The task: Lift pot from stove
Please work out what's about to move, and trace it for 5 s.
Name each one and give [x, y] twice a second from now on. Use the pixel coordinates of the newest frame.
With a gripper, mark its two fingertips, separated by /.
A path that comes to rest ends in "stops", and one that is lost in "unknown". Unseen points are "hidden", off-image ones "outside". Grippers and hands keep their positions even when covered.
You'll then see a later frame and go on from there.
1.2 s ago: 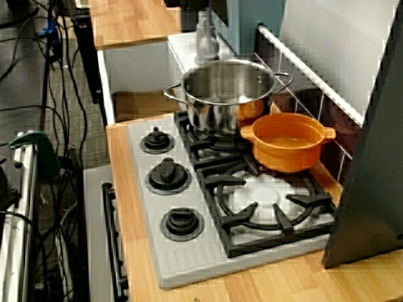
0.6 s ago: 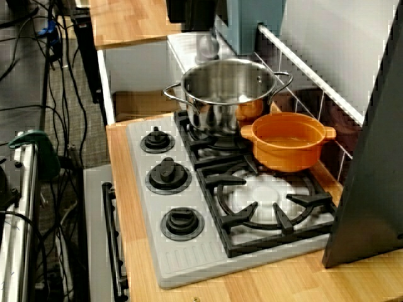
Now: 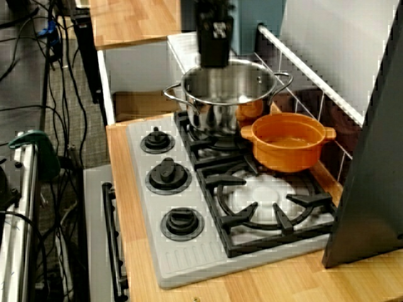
orange pot: [288, 142] [288, 142] [288, 142] [288, 142] [288, 142] [287, 142] [285, 143] [272, 133] [255, 124] [237, 110] [221, 86]
stainless steel pot: [227, 98] [227, 98] [227, 98] [227, 98] [227, 98] [227, 98] [227, 98] [222, 94] [219, 91] [217, 88] [217, 88]
black robot gripper: [214, 65]/[220, 44] [238, 105]/[247, 82] [255, 126]/[268, 103] [268, 148]/[283, 124] [274, 155]/[288, 132] [275, 162]/[289, 140] [270, 175]/[285, 150] [269, 171]/[275, 156] [253, 156]/[259, 142] [237, 137]/[243, 124] [218, 113]/[224, 100]

